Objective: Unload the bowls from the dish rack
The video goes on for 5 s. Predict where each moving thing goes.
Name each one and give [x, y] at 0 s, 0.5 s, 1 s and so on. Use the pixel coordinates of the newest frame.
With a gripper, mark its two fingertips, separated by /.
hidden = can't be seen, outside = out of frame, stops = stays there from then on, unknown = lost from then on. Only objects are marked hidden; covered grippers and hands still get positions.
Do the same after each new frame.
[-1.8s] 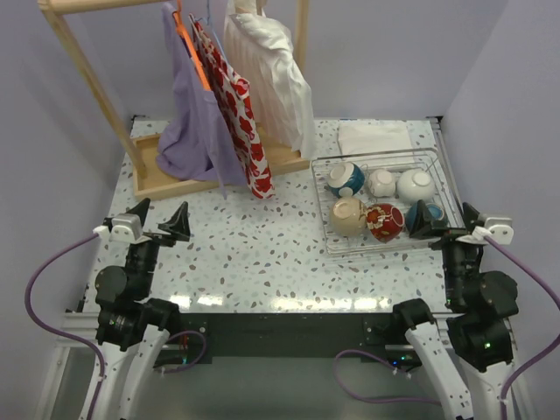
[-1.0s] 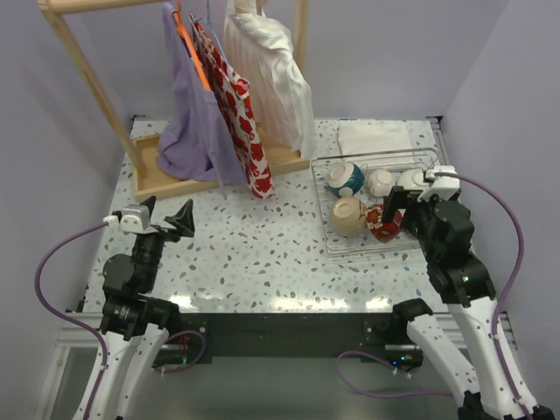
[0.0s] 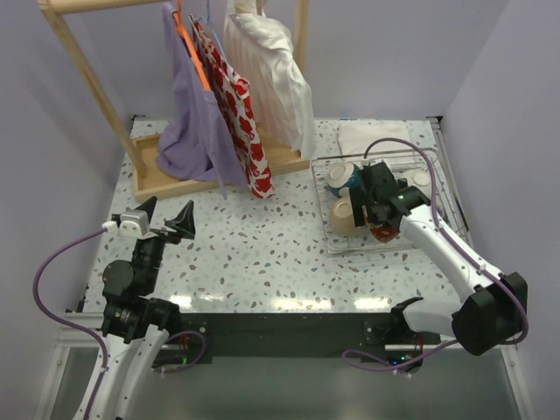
red patterned bowl: [384, 221] [384, 221] [384, 221] [384, 221] [384, 221] hidden hidden [362, 205] [340, 206] [319, 208] [310, 212]
robot's left gripper: [156, 196]/[191, 200] [156, 196]/[190, 200] [155, 196]/[190, 200] [156, 196]/[190, 199] [170, 193]/[203, 200] [215, 196]/[239, 205] [241, 195]/[261, 206] [287, 198]/[305, 213] [296, 193]/[316, 206] [296, 191]/[314, 202] [299, 204]/[306, 207]
robot's right gripper: [365, 218]/[398, 212] [366, 222]/[396, 212] [369, 224]/[395, 214] [371, 224]/[393, 215] [370, 222]/[393, 214] [374, 214]/[399, 208] [368, 200]/[395, 195] [354, 205]/[380, 200] [335, 205]/[359, 200] [319, 211]/[340, 204] [312, 212]/[332, 206]

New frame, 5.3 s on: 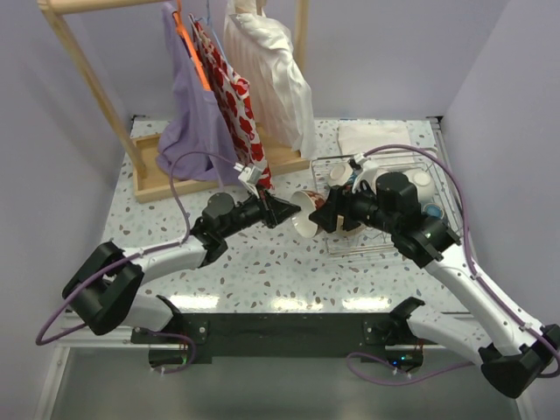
red patterned bowl: [308, 213] [289, 222] [232, 227] [186, 225] [186, 222] stops
robot's left gripper: [299, 206]/[299, 206] [275, 216]/[275, 216] [211, 231]/[212, 231] [170, 236]/[171, 236] [171, 233]/[180, 223] [156, 225]/[180, 206] [185, 210]/[213, 210] stops
robot's right gripper: [311, 214]/[330, 208] [314, 208]/[340, 198] [318, 207]/[345, 198] [320, 210]/[348, 200] [326, 214]/[355, 205] [329, 218]/[360, 211] [351, 200]/[381, 206] [349, 205]/[372, 219] [347, 206]/[368, 222] stops

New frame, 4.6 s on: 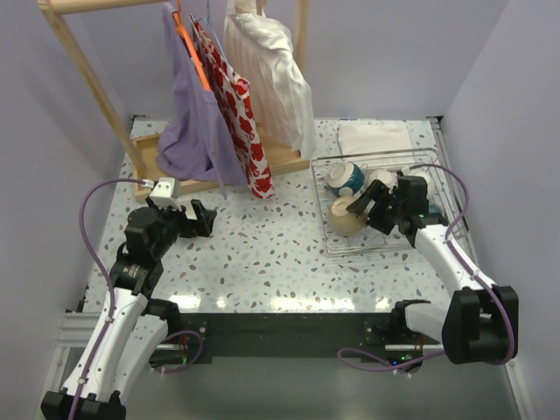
beige bowl: [348, 216] [347, 216] [345, 215] [344, 215] [345, 215] [343, 206] [338, 204] [322, 210] [295, 223] [279, 232] [273, 236]
robot's left gripper: [186, 208]/[215, 211] [186, 208]/[215, 211] [186, 208]/[215, 211] [186, 208]/[215, 211] [187, 208]/[215, 212] [204, 213]/[229, 216] [235, 216]/[259, 221] [246, 212]/[272, 212] [248, 208]/[275, 204] [245, 218]/[268, 208] [255, 231]/[268, 225]
robot's right gripper: [348, 208]/[365, 221] [347, 209]/[364, 221] [340, 207]/[361, 219] [341, 207]/[362, 219] [343, 207]/[360, 218] [342, 200]/[361, 205] [335, 206]/[356, 198] [324, 218]/[341, 199] [295, 236]/[304, 211] [283, 248]/[288, 226] [273, 252]/[275, 231]

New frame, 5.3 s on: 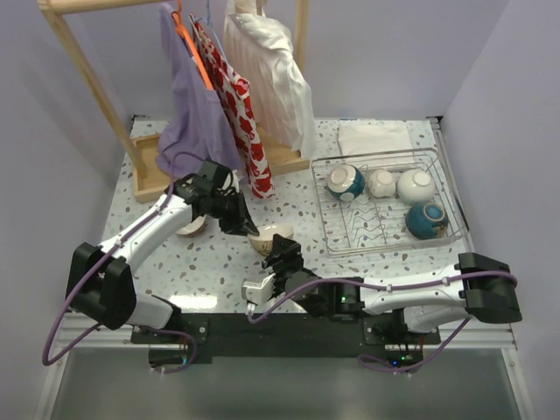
beige bowl: [270, 239] [269, 240] [264, 240] [250, 235] [227, 224] [200, 213] [187, 212] stops
robot's left gripper: [257, 234]/[258, 234] [256, 237]/[257, 236] [250, 235]/[250, 235] [235, 232]/[236, 232] [207, 216]/[208, 215] [176, 218]/[177, 217] [166, 219]/[167, 219] [165, 222]/[166, 221] [162, 223]/[174, 210] [152, 218]/[178, 199] [149, 207]/[182, 198]
robot's right gripper: [274, 255]/[274, 235] [275, 259]/[274, 236] [283, 266]/[283, 236] [282, 267]/[287, 234] [280, 262]/[293, 229] [279, 261]/[294, 229] [278, 260]/[294, 229] [281, 263]/[297, 231] [287, 255]/[306, 226] [306, 231]/[333, 210] [339, 189]/[370, 188]

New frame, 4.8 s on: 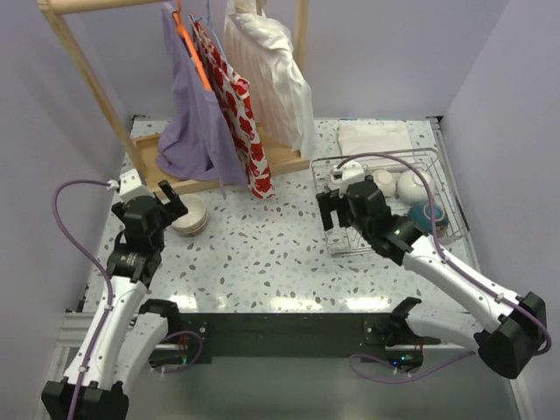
teal and white bowl: [346, 182] [346, 182] [346, 183] [345, 184] [345, 184] [345, 183] [344, 179] [340, 177] [327, 185] [300, 204] [273, 233]
robot's left gripper: [146, 210]/[176, 196] [153, 206]/[186, 198] [157, 205]/[189, 198] [159, 206]/[191, 200] [159, 206]/[192, 200] [160, 206]/[192, 200] [161, 206]/[194, 200] [179, 207]/[209, 204] [193, 210]/[221, 207] [202, 215]/[228, 209] [212, 220]/[235, 210]
robot's right gripper: [323, 210]/[353, 198] [349, 181]/[375, 189] [344, 169]/[367, 179] [343, 173]/[365, 186] [342, 173]/[363, 186] [346, 175]/[362, 185] [344, 172]/[360, 181] [339, 173]/[360, 172] [327, 191]/[348, 178] [301, 214]/[317, 192] [273, 250]/[278, 226]

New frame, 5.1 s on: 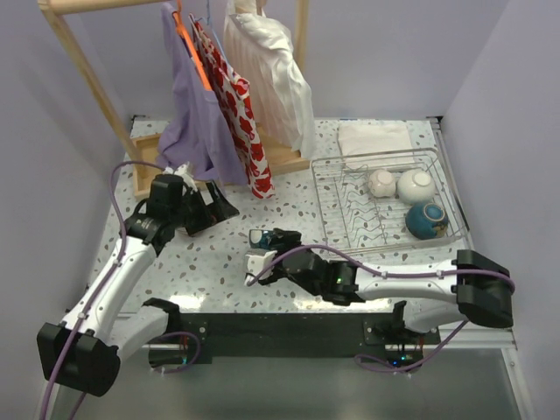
teal and white bowl: [267, 240] [258, 238] [255, 236] [252, 237] [249, 235] [241, 222] stops
robot's left gripper: [214, 223]/[238, 212] [224, 232]/[246, 221] [234, 240]/[252, 232] [239, 242]/[240, 242] [237, 240]/[238, 239] [228, 226]/[230, 225] [223, 223]/[225, 223] [222, 226]/[224, 225] [220, 224]/[222, 224] [222, 225]/[226, 224] [210, 224]/[237, 215]
robot's right gripper: [269, 252]/[273, 229] [257, 256]/[257, 237] [255, 251]/[255, 234] [255, 255]/[251, 240] [261, 260]/[258, 237] [275, 267]/[277, 237] [291, 232]/[311, 202] [315, 213]/[343, 196] [320, 220]/[348, 204] [323, 222]/[351, 207] [332, 216]/[361, 205]

